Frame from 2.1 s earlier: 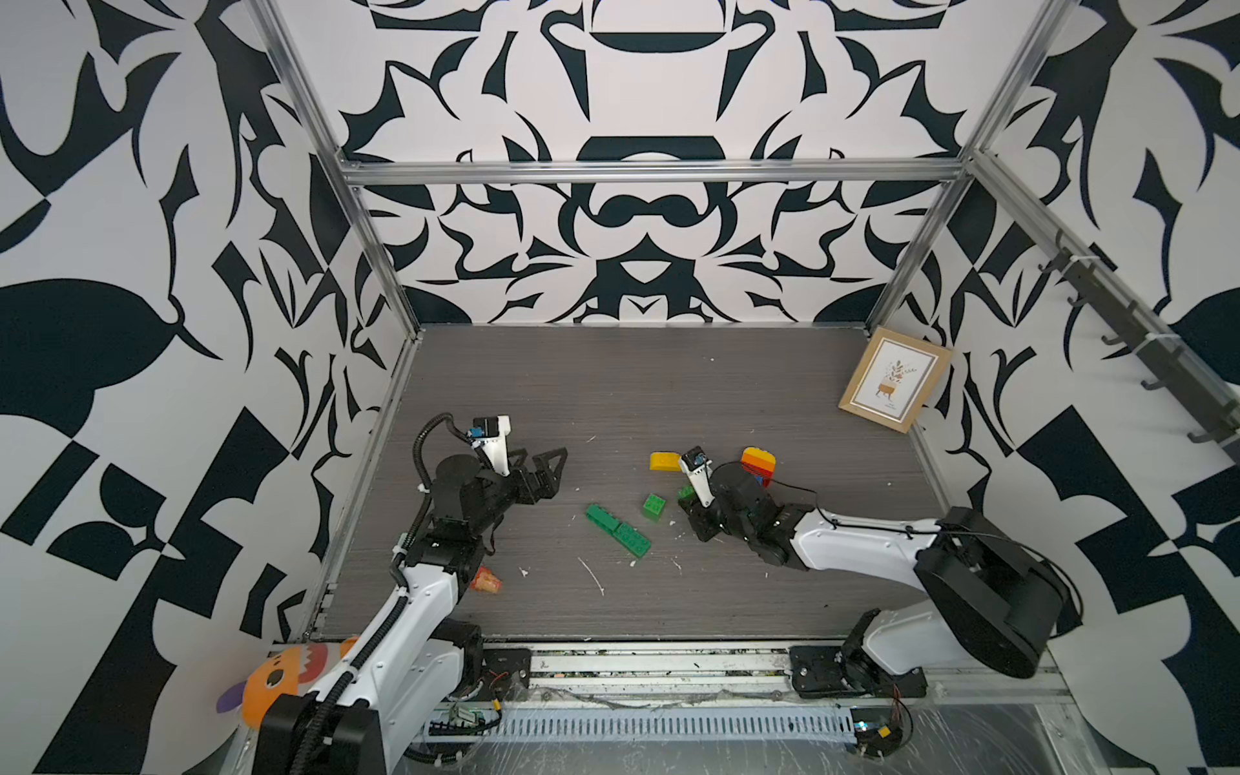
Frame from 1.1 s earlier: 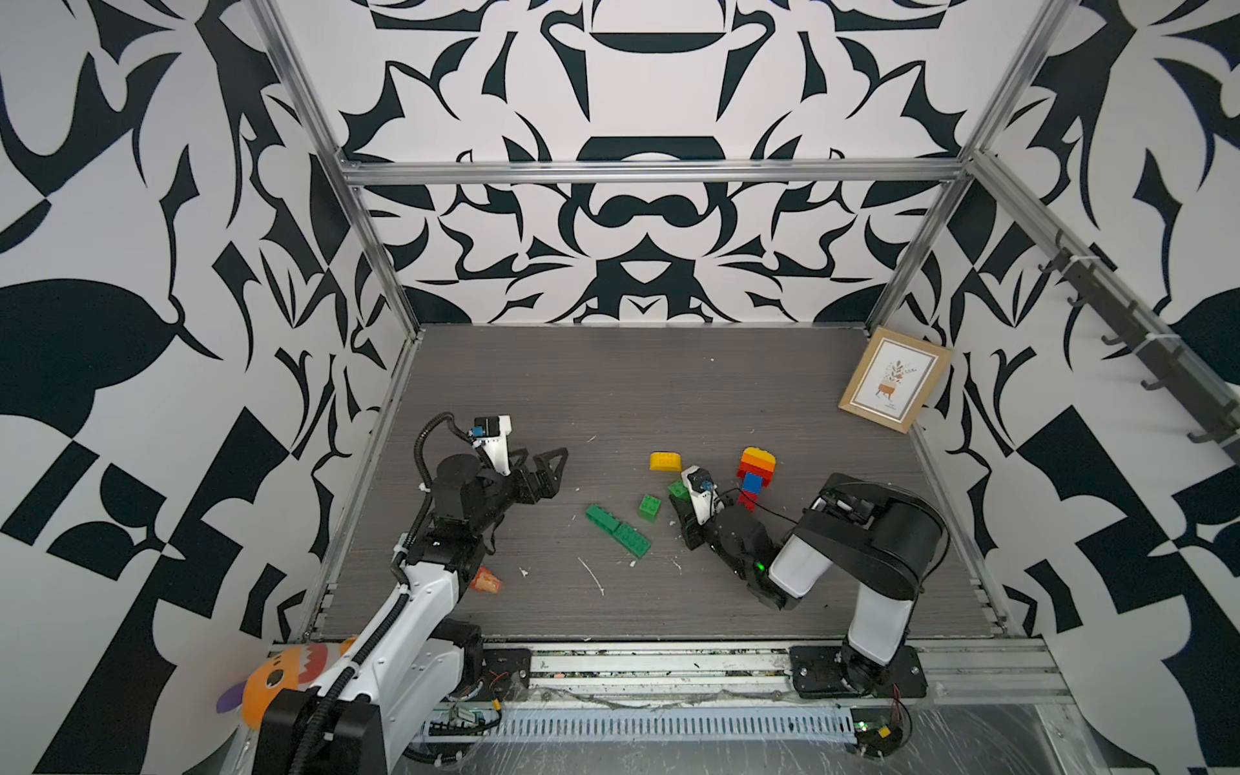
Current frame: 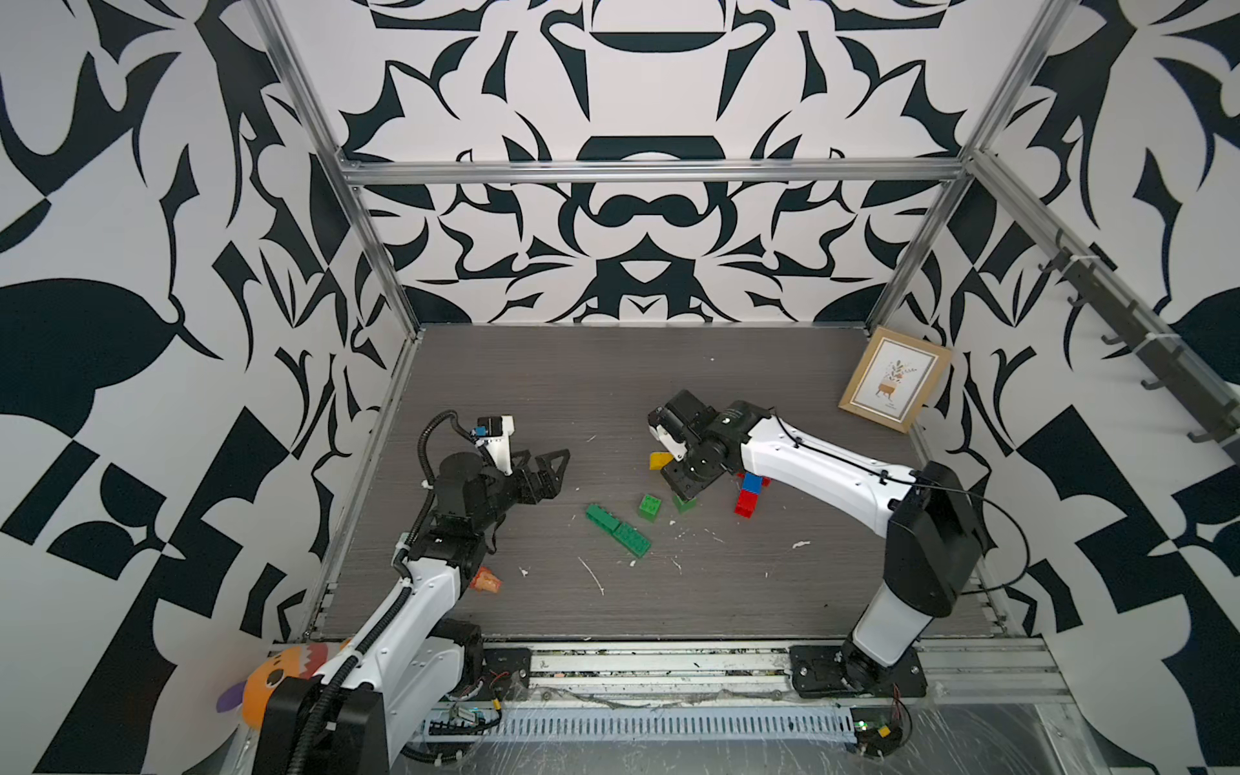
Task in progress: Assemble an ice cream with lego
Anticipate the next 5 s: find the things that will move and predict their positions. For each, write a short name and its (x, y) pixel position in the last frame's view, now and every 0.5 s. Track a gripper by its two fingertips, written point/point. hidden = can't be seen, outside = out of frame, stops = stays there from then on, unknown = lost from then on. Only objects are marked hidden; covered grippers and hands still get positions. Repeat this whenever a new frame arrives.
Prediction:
robot's right gripper: (674, 489)/(696, 472) (671, 504)/(693, 488) (676, 509)/(692, 497) (676, 506)/(690, 497) (673, 490)/(684, 481) (649, 521)/(655, 507) (644, 510)/(650, 496) stops

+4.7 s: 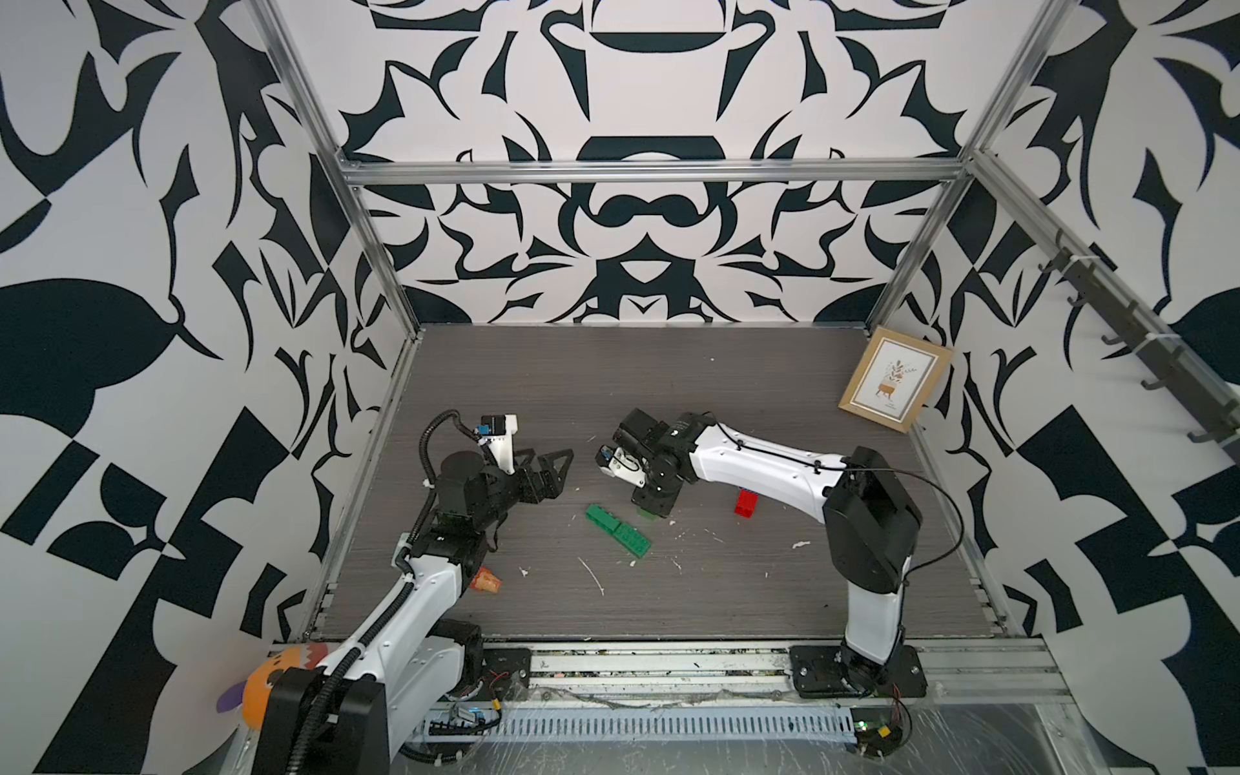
robot's left gripper: (535, 451)/(571, 453) (534, 451)/(570, 453) (534, 450)/(570, 452) (534, 450)/(570, 452) (534, 450)/(570, 452) (529, 451)/(567, 451) (524, 450)/(562, 449) (526, 451)/(564, 451) (525, 450)/(564, 450) (536, 454)/(573, 454) (572, 472)/(611, 482)
robot's right gripper: (649, 506)/(655, 493) (651, 508)/(659, 496) (661, 506)/(672, 496) (677, 512)/(690, 504) (672, 505)/(694, 492) (636, 500)/(656, 481) (628, 541)/(645, 520) (626, 552)/(643, 530) (624, 546)/(634, 534) (637, 522)/(647, 511) (683, 496)/(694, 487)

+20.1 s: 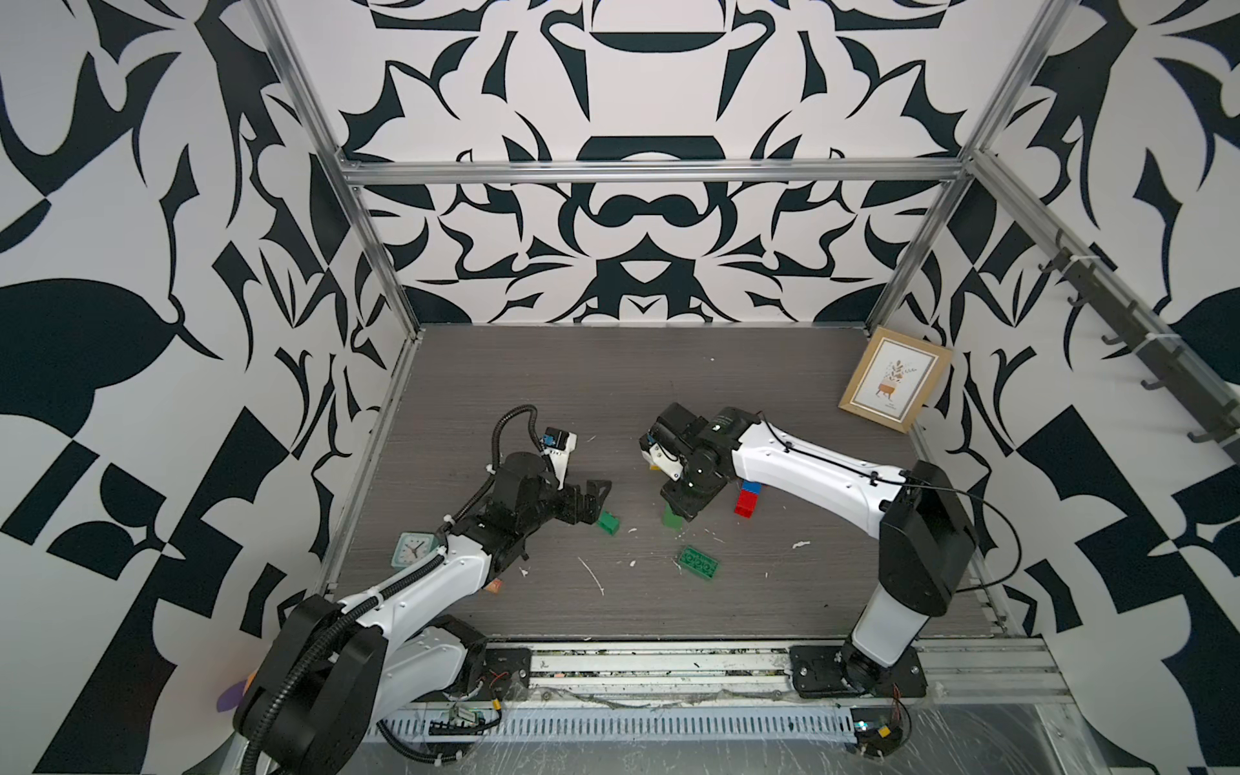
robot's left gripper: (569, 472)/(609, 484) (569, 470)/(609, 483) (549, 456)/(594, 460) (494, 469)/(533, 450) stops
robot's right gripper: (675, 509)/(693, 492) (692, 567)/(714, 545) (626, 553)/(647, 528) (593, 537)/(611, 513) (600, 524)/(608, 512) (616, 493)/(622, 484) (630, 466)/(635, 458) (627, 471)/(633, 460) (609, 493)/(623, 474) (602, 474)/(621, 457) (622, 478)/(637, 467)

